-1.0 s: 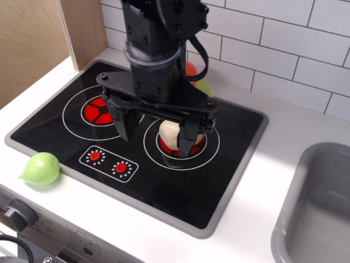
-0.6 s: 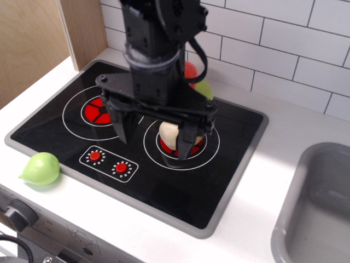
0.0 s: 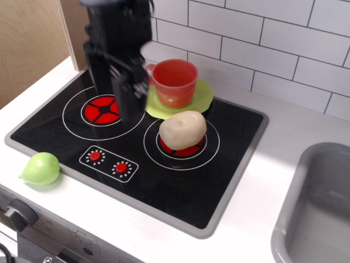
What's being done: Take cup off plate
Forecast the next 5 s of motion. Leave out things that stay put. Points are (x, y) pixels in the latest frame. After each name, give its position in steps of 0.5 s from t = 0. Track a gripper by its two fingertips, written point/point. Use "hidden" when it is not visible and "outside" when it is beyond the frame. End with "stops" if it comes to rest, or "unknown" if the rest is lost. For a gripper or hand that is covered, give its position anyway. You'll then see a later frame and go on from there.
red cup: (173, 83) (173, 83) (173, 83) (173, 83) (173, 83) (173, 83) (168, 78) (152, 63) (126, 61) (96, 95) (93, 107)
black gripper: (102, 94)/(127, 120) (109, 74)/(108, 102) (117, 64)/(108, 92) (124, 57)/(114, 83) (140, 65)/(130, 93) (149, 77)/(140, 100) (141, 81)/(136, 92) (125, 70)/(120, 79) (97, 68)/(91, 77) (69, 97)/(63, 106) (67, 108)/(61, 117)

